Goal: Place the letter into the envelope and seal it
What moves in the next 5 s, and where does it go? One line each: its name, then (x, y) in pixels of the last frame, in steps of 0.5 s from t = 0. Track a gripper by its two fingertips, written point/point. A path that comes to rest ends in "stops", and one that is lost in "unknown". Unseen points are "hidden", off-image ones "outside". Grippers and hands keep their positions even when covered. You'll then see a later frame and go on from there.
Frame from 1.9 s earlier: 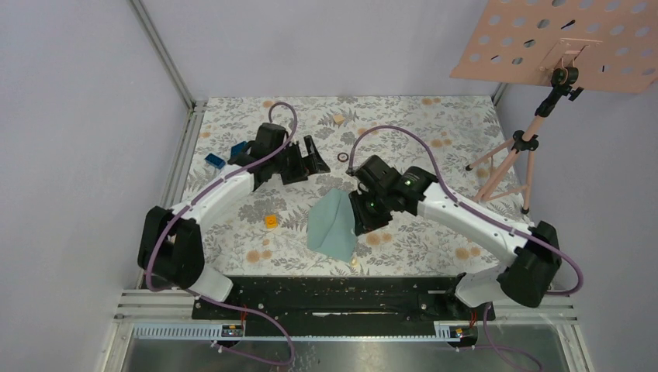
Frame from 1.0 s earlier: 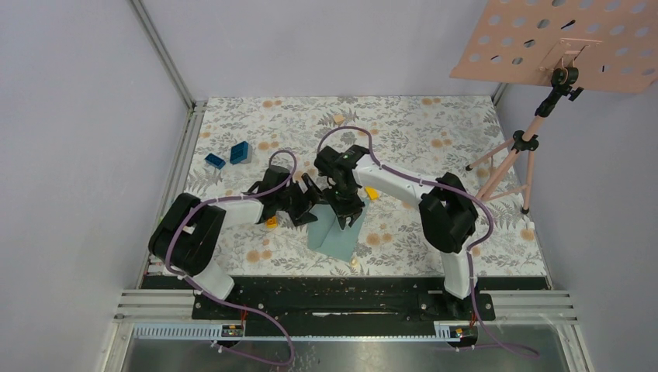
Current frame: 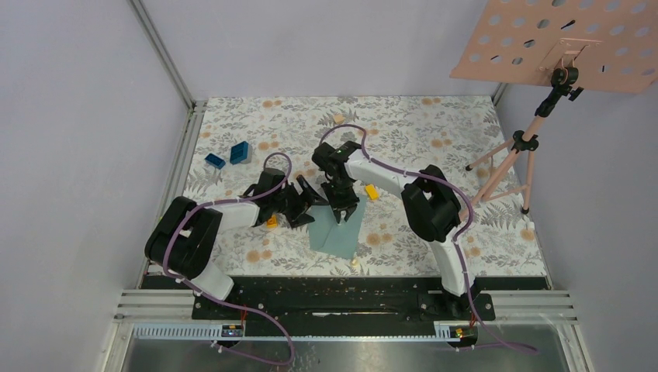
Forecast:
robot's left gripper: (314, 219)/(328, 203) (314, 219)/(328, 204) (314, 210)/(329, 195) (322, 200)/(337, 185) (311, 178)/(326, 170) (311, 189)/(324, 183) (311, 201)/(323, 186) (328, 210)/(339, 196) (339, 207)/(349, 193) (344, 206)/(351, 197) (347, 203)/(349, 200)

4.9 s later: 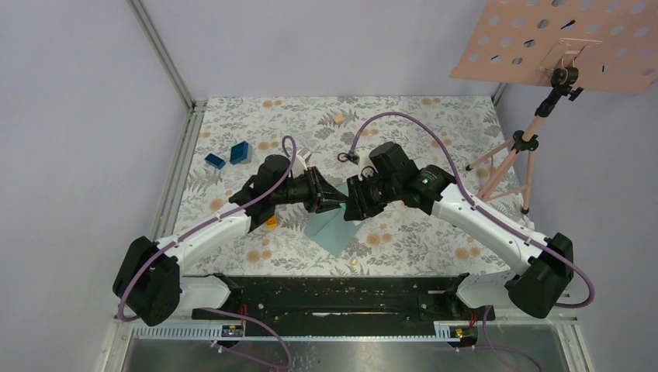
green and white glue stick: (350, 206) (343, 203) (339, 192) (339, 191) (339, 190) (339, 190) (339, 190) (339, 190) (339, 189) (352, 192) hidden
robot's left gripper: (347, 203)/(349, 200) (347, 202)/(349, 199) (344, 191)/(345, 188) (343, 190)/(344, 186) (342, 190)/(343, 185) (341, 190)/(342, 186) (342, 190)/(342, 185) (341, 189)/(342, 185) (341, 188)/(341, 184) (334, 194)/(336, 174) (301, 211)/(313, 194)
robot's right gripper: (345, 217)/(350, 215) (343, 209)/(359, 202) (343, 199)/(362, 190) (342, 196)/(360, 191) (339, 194)/(348, 192) (339, 194)/(345, 192) (333, 196)/(344, 193) (337, 193)/(343, 191) (337, 192)/(341, 191) (342, 193)/(347, 193) (372, 197)/(378, 197)

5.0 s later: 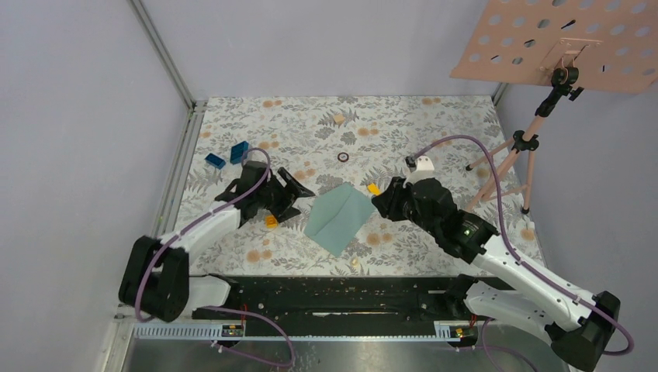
robot's left gripper: (300, 211)/(313, 194) (317, 195)/(331, 185) (324, 178)/(337, 169) (314, 218)/(322, 204) (316, 226)/(323, 212) stops
robot's right gripper: (374, 199)/(379, 198) (383, 203)/(389, 203) (370, 211)/(376, 209) (343, 208)/(348, 205) (343, 215)/(348, 213) (343, 217)/(348, 215) (344, 218)/(349, 216) (341, 221)/(346, 219) (346, 216)/(351, 214) (339, 222)/(344, 219) (346, 215)/(351, 213)

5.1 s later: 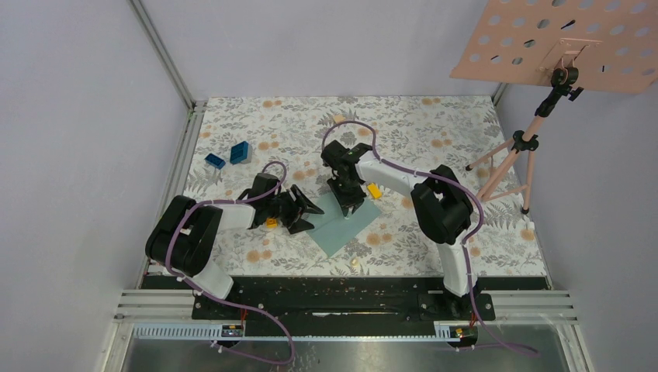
teal envelope: (341, 221) (337, 224) (330, 227) (326, 228) (324, 229) (331, 226) stops
green and white glue stick: (350, 212) (342, 217) (336, 220) (334, 219) (333, 217) (339, 214) (340, 214) (337, 218) (334, 222) (342, 214) (341, 215)
robot's right gripper: (346, 215)/(351, 212) (334, 223)/(340, 221) (340, 220)/(346, 218) (342, 217)/(347, 215) (329, 221)/(334, 218) (337, 217)/(342, 215) (337, 217)/(342, 215) (333, 221)/(338, 219) (330, 224)/(335, 223) (339, 216)/(345, 214) (339, 216)/(345, 214)

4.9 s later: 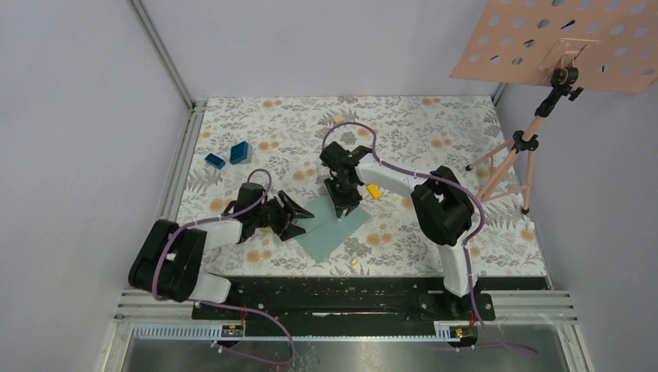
green and white glue stick: (342, 214) (330, 221) (329, 223) (327, 224) (336, 220) hidden hidden hidden hidden (353, 178) (350, 176)
robot's left gripper: (305, 230)/(313, 216) (308, 232)/(316, 218) (309, 232)/(316, 218) (310, 232)/(316, 218) (310, 232)/(316, 218) (310, 232)/(316, 218) (310, 232)/(316, 218) (307, 233)/(315, 219) (303, 184)/(311, 178) (309, 191)/(317, 183) (320, 181)/(325, 172)
robot's right gripper: (340, 216)/(345, 214) (327, 224)/(332, 222) (325, 226)/(330, 224) (330, 224)/(335, 221) (329, 226)/(335, 224) (332, 224)/(337, 222) (326, 228)/(332, 226) (360, 204)/(366, 204) (353, 182)/(355, 183) (353, 179)/(354, 179) (347, 175)/(348, 176)

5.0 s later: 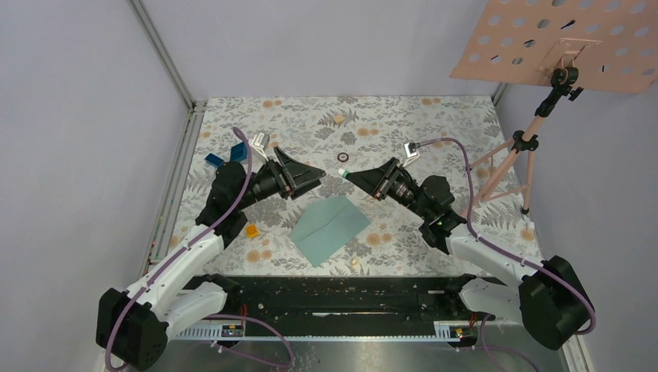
robot's left gripper: (320, 181)/(325, 172) (321, 180)/(327, 169) (331, 183)/(335, 168) (339, 184)/(342, 169) (341, 183)/(343, 169) (330, 189)/(332, 173) (326, 187)/(328, 171) (324, 186)/(326, 170) (322, 189)/(325, 173) (297, 189)/(313, 177) (294, 200)/(311, 188)
robot's right gripper: (347, 174)/(348, 175) (352, 175)/(354, 176) (345, 177)/(346, 177) (341, 178)/(343, 179) (341, 180)/(343, 180) (383, 187)/(389, 188) (389, 181)/(394, 183) (383, 186)/(393, 191) (383, 187)/(397, 194) (376, 178)/(389, 181) (361, 222)/(361, 222)

